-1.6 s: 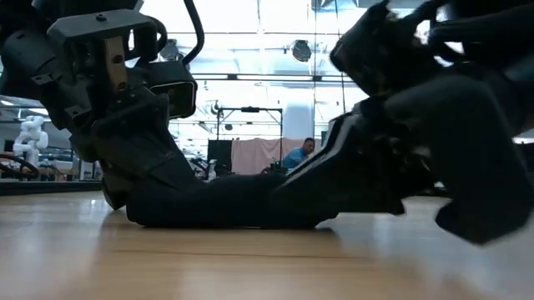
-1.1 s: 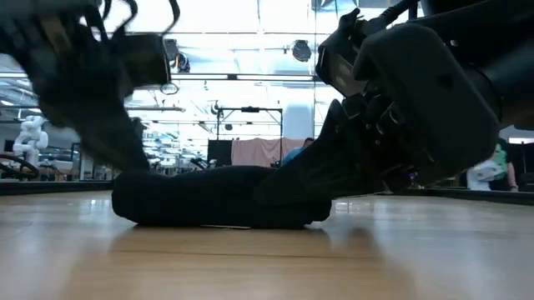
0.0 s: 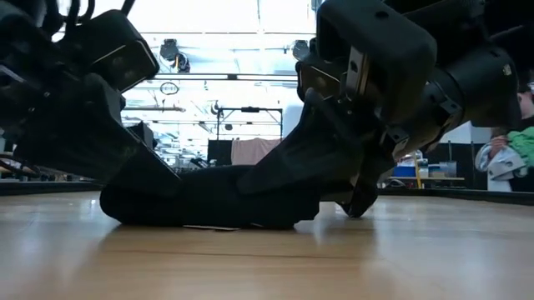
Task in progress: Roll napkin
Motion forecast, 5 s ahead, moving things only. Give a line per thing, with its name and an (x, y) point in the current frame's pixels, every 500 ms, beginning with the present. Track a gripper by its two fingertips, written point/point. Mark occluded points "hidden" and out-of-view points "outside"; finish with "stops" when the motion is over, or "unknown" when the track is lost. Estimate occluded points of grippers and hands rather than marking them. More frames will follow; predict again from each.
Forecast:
black cloth napkin: (212, 197) (216, 197) (224, 196) (232, 197) (231, 202) (232, 203) (234, 207) (231, 204) (227, 200) stops
robot's left gripper: (189, 200)/(177, 196) (185, 206)/(181, 203) (188, 214)/(185, 208) (195, 211)/(193, 202) (194, 210)/(190, 200) (210, 132)/(199, 96) (193, 210)/(180, 199) (190, 154)/(174, 137) (191, 116)/(174, 93) (17, 88)/outside (82, 196)/(17, 179)
robot's right gripper: (254, 247)/(257, 250) (251, 222)/(257, 231) (252, 91)/(254, 113) (228, 175)/(229, 175) (233, 207)/(233, 207) (235, 213)/(235, 213) (237, 212)/(237, 212) (232, 188)/(232, 188) (228, 155)/(228, 155) (335, 133)/(335, 133) (295, 224)/(295, 224)

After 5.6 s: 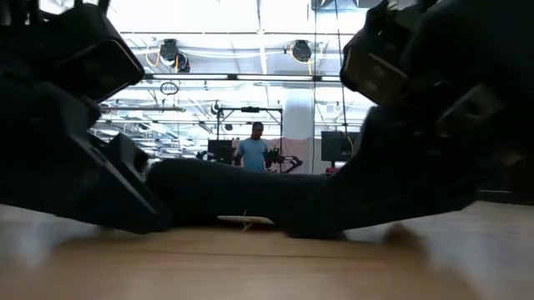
robot's left gripper: (169, 233)/(152, 234) (201, 231)/(197, 234) (173, 174)/(157, 165) outside (223, 29)/(222, 26) (224, 72)/(224, 71) (185, 93)/(184, 93) (169, 94)/(169, 94) (158, 92)/(158, 92) (151, 95)/(151, 94) (148, 91)/(148, 90)
robot's right gripper: (285, 252)/(285, 252) (267, 244)/(267, 244) (282, 217)/(282, 217) (369, 13)/(369, 13) (422, 40)/(422, 40) (429, 81)/(429, 81) (420, 86)/(420, 86) (406, 85)/(406, 85) (402, 99)/(402, 99) (404, 102)/(404, 102) (418, 90)/(418, 90)

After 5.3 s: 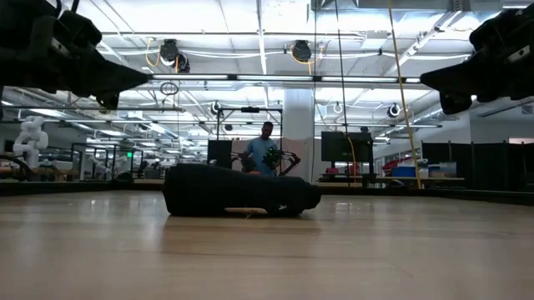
robot's left gripper: (147, 81)/(147, 81) (137, 75)/(137, 75) (135, 72)/(135, 72) stops

